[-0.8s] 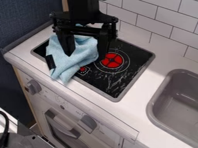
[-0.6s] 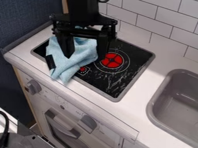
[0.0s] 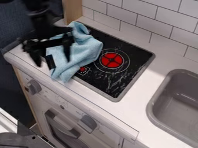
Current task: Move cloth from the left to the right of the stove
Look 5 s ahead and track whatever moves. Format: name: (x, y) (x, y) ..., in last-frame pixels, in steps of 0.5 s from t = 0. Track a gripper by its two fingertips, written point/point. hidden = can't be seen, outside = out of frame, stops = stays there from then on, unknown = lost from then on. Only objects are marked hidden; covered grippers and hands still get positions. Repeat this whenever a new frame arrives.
light blue cloth: (73, 52) (73, 52) (71, 51) (70, 51) (74, 44) (87, 32) (112, 36) (124, 53) (132, 62) (140, 68) (140, 68)
black robot gripper: (40, 66)/(68, 62) (42, 70)/(67, 65) (45, 73)/(65, 66) (49, 69)/(61, 67) (49, 54)/(60, 53) (66, 30)/(76, 31) (99, 25)/(110, 27) (128, 60)/(139, 65) (136, 79)/(152, 83) (136, 64)/(165, 67) (113, 51)/(142, 53)

